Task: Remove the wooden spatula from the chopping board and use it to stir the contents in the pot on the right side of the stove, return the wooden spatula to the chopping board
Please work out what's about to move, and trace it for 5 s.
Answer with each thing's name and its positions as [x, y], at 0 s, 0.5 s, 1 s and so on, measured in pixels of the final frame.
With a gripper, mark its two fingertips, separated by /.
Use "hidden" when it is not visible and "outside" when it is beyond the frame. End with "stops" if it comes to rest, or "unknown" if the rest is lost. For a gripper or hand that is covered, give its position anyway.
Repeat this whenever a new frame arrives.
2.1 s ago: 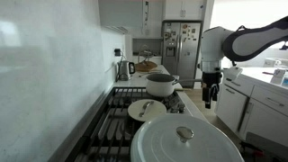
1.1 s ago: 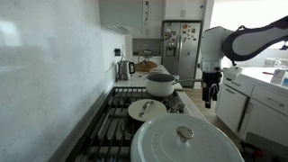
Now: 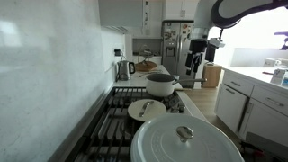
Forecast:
gripper: [194, 72]/[188, 75] [187, 61]/[182, 62] [187, 56]/[183, 56] [191, 56]/[190, 57] [189, 58]/[190, 59] [185, 58]/[187, 60] [184, 62]/[185, 65] [186, 69]/[187, 72] [190, 73]/[192, 76] [192, 78]/[194, 82] [192, 82]/[194, 87]

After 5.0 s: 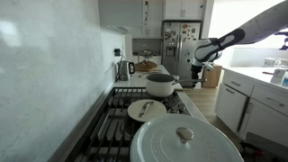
wooden spatula: [171, 89] [171, 89] [171, 89] [171, 89] [171, 89] [171, 89] [171, 89] [171, 89] [170, 86] [167, 79] [166, 72]
gripper: [192, 82]/[194, 87] [192, 84]/[194, 89] [193, 85]/[194, 90] [192, 86]/[194, 91] [188, 85]/[190, 90] [186, 87]/[188, 91] [186, 89]/[187, 92] [186, 90]/[187, 92] [185, 88]/[186, 89] [182, 82]/[183, 83] [181, 75]/[181, 76]

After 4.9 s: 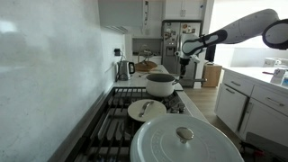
wooden spatula: [165, 74] [167, 65] [172, 57] [179, 55] [182, 54] [185, 52] [186, 54] [186, 55] [184, 58] [183, 62] [182, 68]
gripper: [181, 77]/[181, 78] [183, 68]/[183, 69] [188, 58]/[189, 59] [195, 53]/[196, 54] [199, 49]/[200, 50] [203, 45]/[204, 46] [206, 41]/[208, 42] [205, 41]/[206, 42] [202, 44]/[204, 45] [199, 48]/[201, 49] [198, 52]/[200, 53]

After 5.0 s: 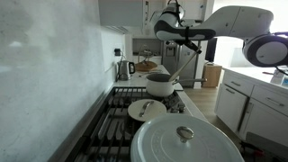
wooden spatula: [182, 68] [181, 70] [179, 71] [178, 72] [178, 72] [177, 74] stops
gripper: [198, 52]/[200, 53] [196, 55]/[198, 56] [194, 58]/[195, 59] [194, 59]/[195, 61] [194, 61]/[195, 63] [193, 65]/[194, 66] stops

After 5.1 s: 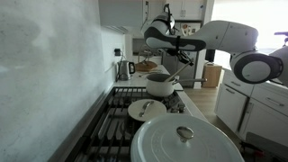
wooden spatula: [176, 74] [175, 74] [173, 76] [171, 77] [169, 79] stops
gripper: [191, 63]/[192, 65] [190, 64]/[191, 66] [189, 66]/[189, 69] [187, 68]/[187, 71] [185, 71]/[186, 74] [185, 71]/[185, 74] [186, 70]/[186, 73] [186, 69]/[186, 72] [186, 69]/[186, 72] [186, 70]/[186, 73] [184, 70]/[184, 73]

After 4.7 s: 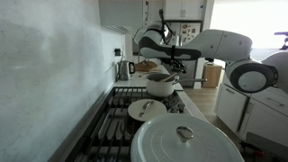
wooden spatula: [169, 78] [168, 78] [166, 78] stops
gripper: [185, 70]/[185, 73] [183, 70]/[183, 73] [182, 67]/[182, 71] [182, 65]/[182, 69] [182, 65]/[182, 68] [183, 62]/[183, 65] [184, 62]/[184, 65] [183, 63]/[183, 67] [182, 66]/[182, 69] stops

